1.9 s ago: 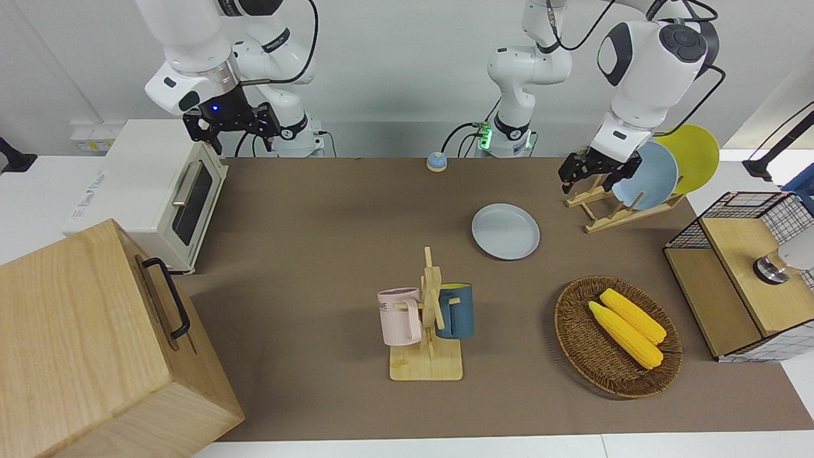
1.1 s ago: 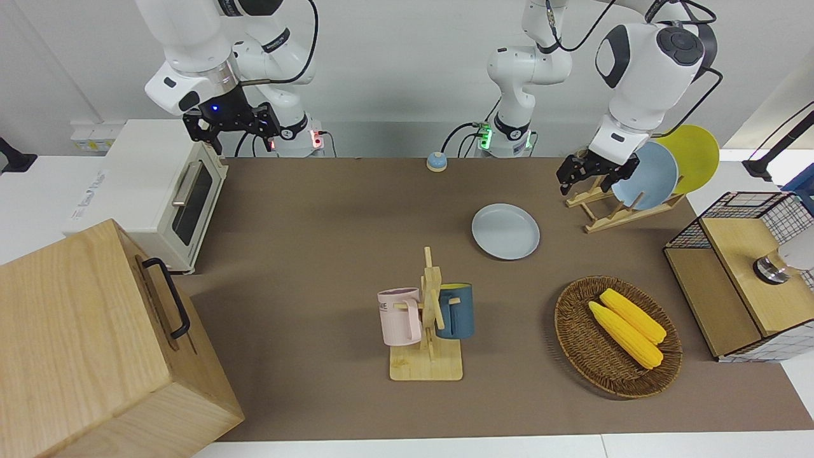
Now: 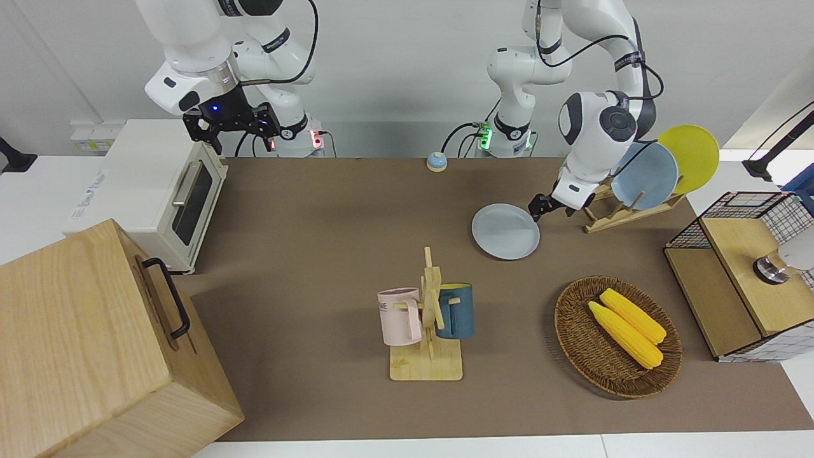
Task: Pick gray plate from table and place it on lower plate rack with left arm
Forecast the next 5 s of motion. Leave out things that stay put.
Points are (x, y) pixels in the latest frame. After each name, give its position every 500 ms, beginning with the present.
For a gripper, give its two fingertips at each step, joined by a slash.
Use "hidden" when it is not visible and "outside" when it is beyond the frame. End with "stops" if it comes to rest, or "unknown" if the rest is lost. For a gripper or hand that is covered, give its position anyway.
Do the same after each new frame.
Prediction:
gray plate: (505, 232) (505, 232) (505, 232) (505, 232) (504, 233) (504, 232) (507, 223) (515, 206) (535, 181) (585, 168) (611, 161)
robot's left gripper: (537, 219)/(568, 213) (524, 220)/(552, 213) (519, 225)/(544, 216) (526, 224)/(530, 222) (527, 223)/(528, 222) (528, 222)/(529, 222) (535, 211)/(536, 210) (545, 191)/(546, 191) (567, 167)/(568, 166) (618, 146)/(620, 145) (650, 128)/(651, 127)

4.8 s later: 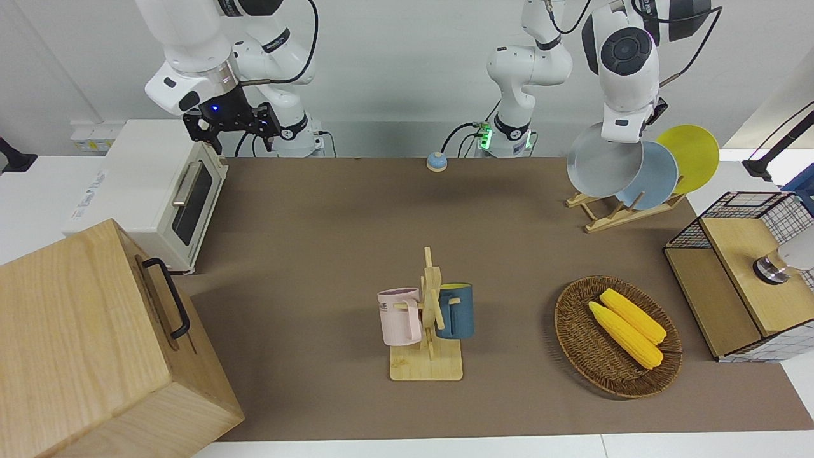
gray plate: (604, 160) (622, 163) (618, 174) (613, 186) (606, 195) stops
robot's left gripper: (637, 134)/(638, 133) (652, 133)/(653, 132) (643, 149)/(644, 148) (636, 159)/(637, 158) (628, 166)/(629, 165) (617, 175)/(638, 156) (608, 178)/(638, 155) (588, 180)/(621, 160) (564, 186)/(597, 171) (559, 190)/(593, 182) (555, 192)/(590, 186)

